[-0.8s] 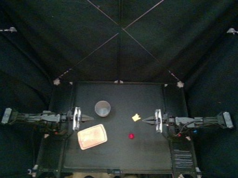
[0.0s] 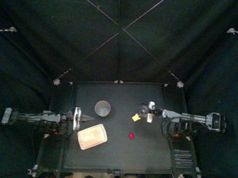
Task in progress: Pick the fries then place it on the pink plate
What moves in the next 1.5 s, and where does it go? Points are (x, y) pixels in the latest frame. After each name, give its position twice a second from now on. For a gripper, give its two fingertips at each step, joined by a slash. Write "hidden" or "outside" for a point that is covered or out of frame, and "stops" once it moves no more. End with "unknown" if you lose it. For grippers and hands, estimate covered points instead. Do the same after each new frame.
right gripper: (140, 115)/(141, 113) (139, 120)/(140, 113) (138, 126)/(137, 116) (138, 124)/(135, 114)

